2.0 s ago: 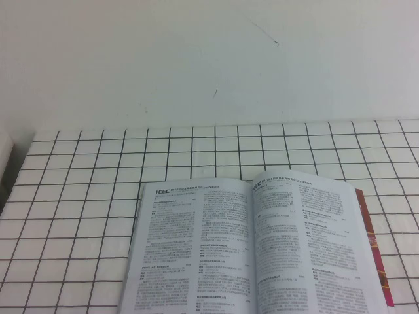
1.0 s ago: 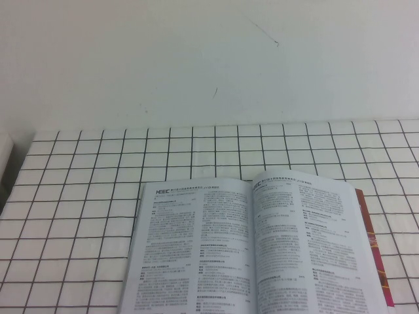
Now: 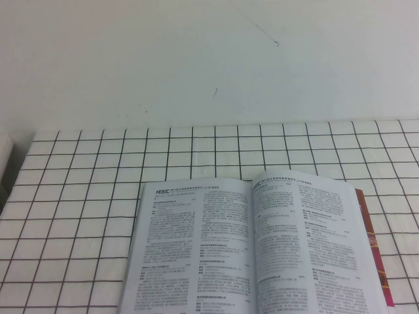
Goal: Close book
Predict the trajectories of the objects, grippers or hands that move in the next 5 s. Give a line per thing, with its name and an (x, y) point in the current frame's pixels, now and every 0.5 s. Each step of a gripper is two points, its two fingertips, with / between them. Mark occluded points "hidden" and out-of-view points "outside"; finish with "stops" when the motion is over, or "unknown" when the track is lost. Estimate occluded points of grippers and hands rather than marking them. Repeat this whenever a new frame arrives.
white catalogue book: (254, 247) (254, 247) (254, 247) (254, 247) (254, 247) (254, 247) (257, 247) (261, 247) (263, 247) stops
left gripper: outside outside outside outside outside (75, 297)/(73, 308) (83, 288)/(81, 298) (94, 276)/(92, 285) (112, 269)/(110, 278) (138, 270)/(137, 278) (150, 266)/(150, 274)
right gripper: outside outside outside outside outside (297, 260)/(304, 273) (292, 266)/(300, 278) (286, 274)/(295, 284) (283, 278)/(292, 287) stops

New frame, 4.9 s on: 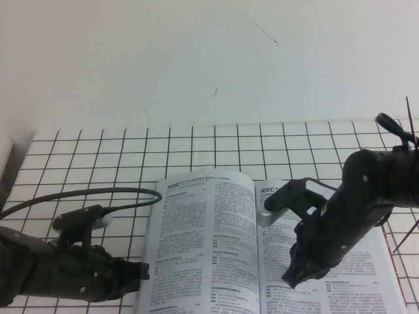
white catalogue book: (265, 247) (270, 246) (292, 240) (312, 239) (334, 252) stops
left gripper: (149, 267)/(148, 275) (158, 260)/(158, 269) (206, 235)/(206, 245) (246, 204)/(246, 214) (276, 181)/(275, 193) outside outside (26, 302)/(24, 312) (26, 309)/(24, 313) outside outside
right gripper: (283, 278)/(292, 287) (283, 278)/(293, 288) (291, 269)/(301, 278) (313, 226)/(323, 237) (353, 135)/(361, 150) outside outside outside outside outside outside

